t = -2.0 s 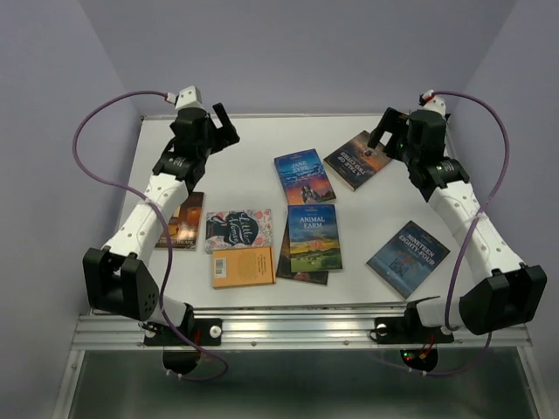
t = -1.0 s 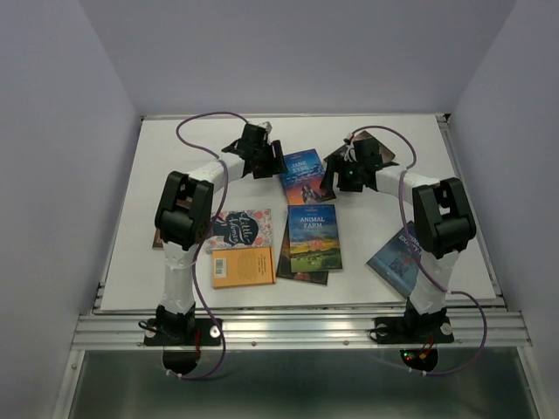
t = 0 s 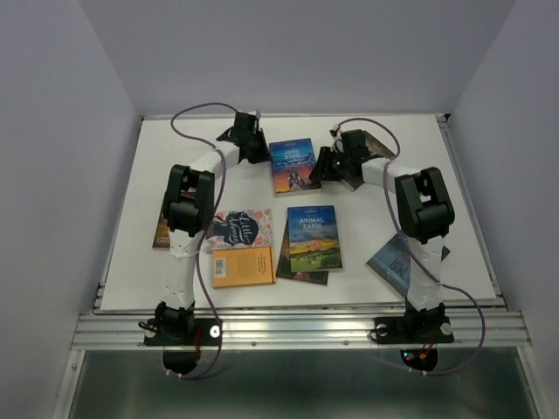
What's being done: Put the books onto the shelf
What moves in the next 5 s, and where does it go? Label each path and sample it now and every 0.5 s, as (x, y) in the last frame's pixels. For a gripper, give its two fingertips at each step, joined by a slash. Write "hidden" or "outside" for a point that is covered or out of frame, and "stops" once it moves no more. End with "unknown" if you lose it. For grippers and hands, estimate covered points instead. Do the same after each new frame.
blue Jane Eyre book: (294, 167) (289, 165) (284, 162) (280, 161) stops
dark A Tale of Two Cities book: (359, 160) (359, 160) (359, 160) (359, 160) (359, 160) (345, 173) (332, 186) (337, 185) (341, 185) stops
robot's left gripper: (272, 160)/(272, 160) (261, 150)/(261, 150) (245, 150)/(266, 142) (230, 130)/(256, 123) (252, 162)/(276, 158) (264, 166)/(288, 163) (289, 183)/(312, 183) (302, 199)/(325, 197) (314, 182)/(337, 180) (318, 186)/(339, 183) (323, 187)/(340, 183)
robot's right gripper: (309, 177)/(317, 178) (295, 173)/(302, 175) (289, 170)/(310, 173) (349, 120)/(374, 126) (358, 138)/(381, 143) (345, 184)/(368, 192) (341, 155)/(365, 150) (333, 170)/(356, 167) (345, 184)/(365, 187) (349, 192)/(362, 199) (353, 192)/(364, 199)

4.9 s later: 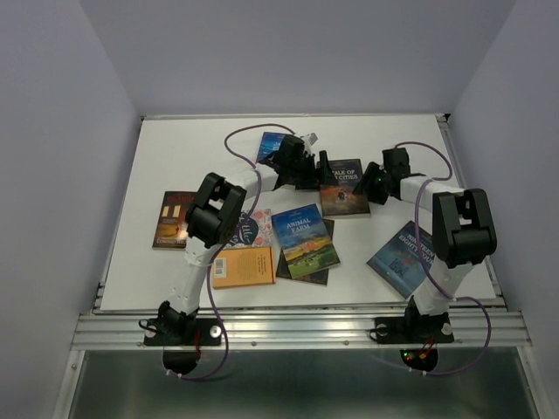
dark A Tale of Two Cities book: (343, 188) (346, 185) (346, 184) (344, 186) (342, 188) (334, 190) stops
blue and green Animal Farm book: (305, 241) (305, 241) (305, 242) (304, 243) (304, 244) (304, 262) (304, 270) stops
dark brown Three Days to See book: (307, 250) (307, 250) (307, 250) (307, 250) (307, 250) (310, 258) stops
robot's left gripper: (322, 188)/(339, 184) (328, 179)/(344, 175) (334, 168)/(347, 166) (324, 180)/(338, 181) (323, 186)/(336, 188) (355, 232)/(359, 232) (322, 213)/(337, 209) (310, 210)/(330, 207) (307, 198)/(328, 197) (301, 176)/(324, 176) (308, 190)/(330, 191)
robot's right gripper: (352, 192)/(363, 199) (355, 193)/(365, 199) (350, 195)/(358, 200) (348, 198)/(356, 204) (349, 199)/(356, 205) (346, 195)/(352, 199) (341, 197)/(348, 202) (352, 194)/(362, 200) (353, 187)/(367, 193) (345, 194)/(358, 199) (341, 193)/(351, 196)

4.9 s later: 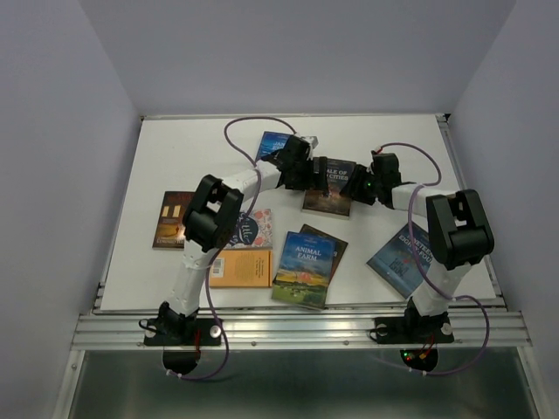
dark A Tale of Two Cities book: (330, 188) (335, 187) (343, 183) (337, 184) (333, 186) (332, 192) (331, 199) (330, 201) (329, 198) stops
robot's left gripper: (305, 189)/(328, 189) (314, 191)/(331, 187) (329, 182)/(340, 176) (331, 193)/(343, 189) (327, 194)/(338, 192) (324, 198)/(336, 197) (305, 197)/(329, 196) (298, 206)/(317, 204) (307, 199)/(310, 199) stops
robot's right gripper: (340, 192)/(351, 197) (347, 190)/(354, 193) (354, 188)/(360, 191) (346, 195)/(350, 198) (345, 197)/(349, 199) (340, 202)/(348, 206) (348, 197)/(369, 207) (340, 209)/(357, 219) (338, 207)/(345, 213) (335, 194)/(341, 200) (336, 198)/(347, 207)

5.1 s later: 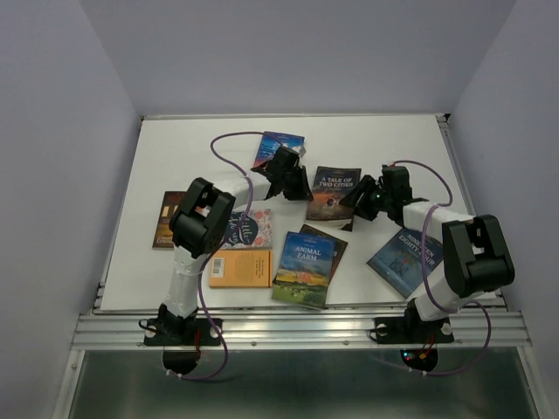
dark A Tale of Two Cities book: (334, 196) (336, 196) (337, 192) (338, 184) (341, 179) (334, 175) (317, 157) (298, 145) (283, 148) (276, 151) (273, 153)
robot's left gripper: (311, 199)/(313, 199) (309, 202)/(318, 201) (307, 203)/(324, 198) (318, 200)/(330, 194) (320, 194)/(321, 192) (316, 186)/(319, 185) (303, 171)/(307, 171) (275, 156)/(279, 155) (260, 156)/(264, 155) (255, 158)/(261, 157) (242, 156)/(261, 155)
robot's right gripper: (339, 202)/(348, 210) (346, 207)/(349, 209) (346, 197)/(350, 200) (346, 186)/(349, 188) (347, 184)/(356, 191) (359, 182)/(380, 197) (363, 189)/(387, 203) (364, 183)/(389, 196) stops

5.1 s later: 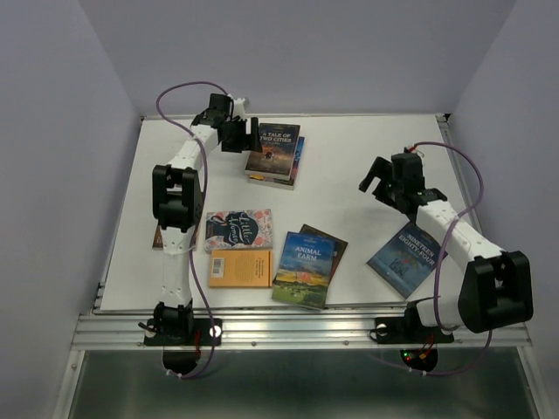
blue and green Animal Farm book: (304, 270) (304, 270) (304, 270) (304, 270) (304, 270) (304, 270) (304, 270) (304, 272) (305, 274) (310, 276) (314, 278)
robot's left gripper: (241, 151)/(261, 150) (244, 148)/(264, 146) (254, 149)/(261, 149) (255, 151)/(261, 152) (242, 154)/(266, 154) (268, 208)/(292, 208) (282, 249)/(302, 250) (281, 256)/(299, 256) (283, 257)/(291, 257) (287, 262)/(295, 262) (302, 256)/(309, 256)
robot's right gripper: (363, 184)/(387, 197) (360, 183)/(385, 196) (357, 185)/(382, 197) (355, 186)/(379, 198) (347, 198)/(370, 208) (319, 243)/(341, 247) (312, 246)/(332, 251) (316, 249)/(329, 253) (319, 250)/(329, 253) (320, 250)/(327, 253) (318, 253)/(324, 255)

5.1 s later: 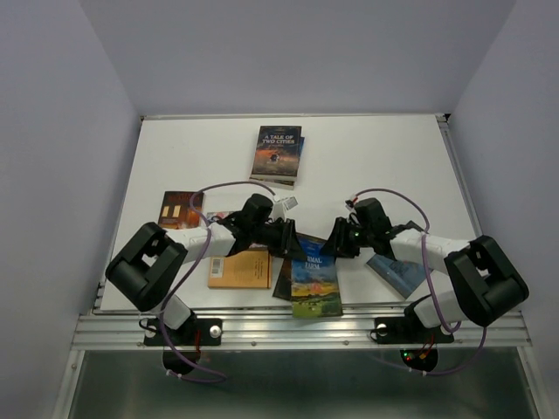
blue and green Animal Farm book: (315, 278) (311, 265) (289, 191) (275, 136) (269, 141) (270, 143) (274, 149) stops
robot's left gripper: (304, 258)/(308, 258) (302, 242)/(304, 242) (284, 175)/(286, 175) (269, 117)/(271, 118) (259, 124)/(261, 125) (261, 126)/(263, 127) (261, 133)/(272, 134) (252, 132)/(272, 134) (238, 127)/(262, 126) (266, 190)/(290, 190) (282, 240)/(304, 241)
robot's right gripper: (318, 253)/(325, 255) (313, 250)/(332, 256) (328, 225)/(353, 232) (330, 220)/(356, 228) (325, 213)/(352, 220) (322, 216)/(349, 224) (322, 216)/(348, 226) (322, 219)/(348, 229) (326, 242)/(354, 248) (324, 262)/(353, 264) (323, 262)/(350, 264)

